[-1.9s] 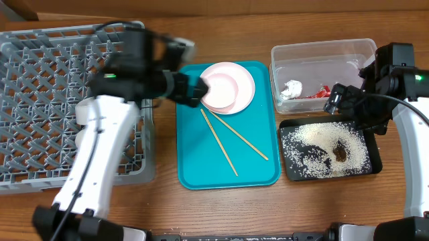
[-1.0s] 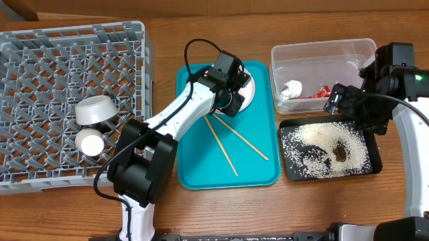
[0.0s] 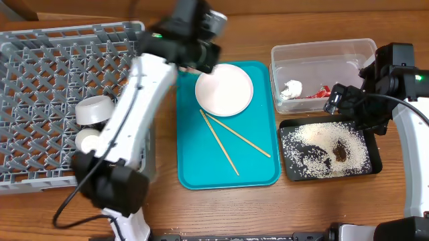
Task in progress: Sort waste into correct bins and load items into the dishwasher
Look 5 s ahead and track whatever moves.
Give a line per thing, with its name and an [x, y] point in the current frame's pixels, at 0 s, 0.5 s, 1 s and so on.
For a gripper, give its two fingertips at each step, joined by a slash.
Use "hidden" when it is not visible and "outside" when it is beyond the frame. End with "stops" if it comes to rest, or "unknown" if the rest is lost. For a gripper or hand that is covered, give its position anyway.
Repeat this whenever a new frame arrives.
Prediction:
pink bowl: [190, 56] [132, 42] [117, 52] [108, 62] [104, 72] [101, 80] stops
robot's left gripper: [208, 55]/[208, 55] [133, 38]/[133, 38] [110, 45]/[110, 45] [95, 59]/[95, 57] [72, 77]/[66, 60] [72, 66]/[97, 52] [153, 79]/[187, 76] [193, 86]/[227, 90] [208, 117]/[242, 114] [206, 143]/[234, 137] [211, 151]/[227, 147]

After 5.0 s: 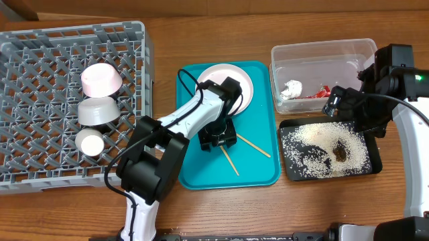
pale pink plate: [224, 89] [224, 89] [225, 89] [225, 89] [225, 89] [225, 89] [225, 89] [225, 89] [225, 89] [236, 88] [239, 88]
wooden chopstick: [219, 142] [211, 141] [204, 140] [177, 114] [143, 97] [132, 100] hidden hidden hidden hidden hidden
wooden chopstick: [238, 135] [239, 135] [239, 135] [239, 135] [239, 135] [239, 135] [239, 135] [239, 135] [239, 136] [219, 142] [178, 113]
robot's left gripper: [211, 151]/[227, 147] [216, 153]/[219, 153] [209, 150]/[209, 150] [187, 123]/[187, 123] [135, 103]/[135, 103] [129, 103]/[136, 103] [142, 110]/[156, 108] [214, 124]/[230, 123] [231, 138]/[243, 136] [217, 145]/[218, 145] [184, 110]/[184, 110]

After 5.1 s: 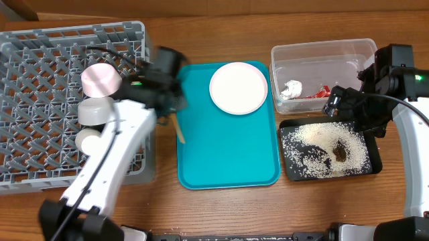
pale pink plate: [239, 88] [239, 88] [239, 88] [239, 88] [223, 99] [212, 106] [163, 68] [141, 77] [139, 81] stops
wooden chopstick: [168, 106] [125, 110] hidden [133, 125] [133, 125] [133, 125] hidden [133, 125] stops
robot's left gripper: [167, 102]/[167, 102] [121, 101]/[128, 98] [163, 91]/[180, 91] [220, 89]/[244, 99] [233, 118]/[242, 127] [234, 123]/[234, 123] [188, 75]/[188, 75] [155, 69]/[155, 69] [128, 84]/[149, 75] [100, 124]/[135, 111] [106, 138]/[144, 132]
robot's right gripper: [323, 112]/[357, 126] [323, 112]/[357, 126] [323, 112]/[357, 126] [323, 112]/[357, 126] [323, 112]/[357, 126] [323, 112]/[357, 127] [323, 112]/[357, 127] [323, 112]/[357, 127] [322, 105]/[355, 119] [278, 84]/[310, 82] [293, 98]/[329, 96]

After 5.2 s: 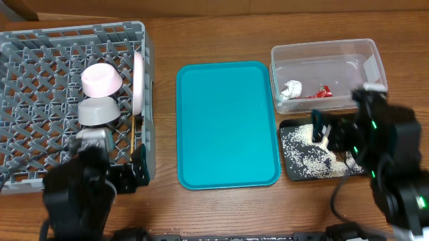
robot's left gripper: [102, 150]/[143, 146] [106, 169]/[147, 166] [108, 173]/[148, 170] [108, 173]/[148, 170] [108, 173]/[148, 170] [108, 173]/[148, 170] [108, 173]/[148, 170] [108, 166]/[148, 164] [124, 141]/[160, 144] stops
robot's right gripper: [314, 114]/[354, 115] [323, 121]/[364, 124] [325, 121]/[366, 124] [325, 126]/[363, 125] [320, 132]/[356, 131] [315, 135]/[350, 134] stops

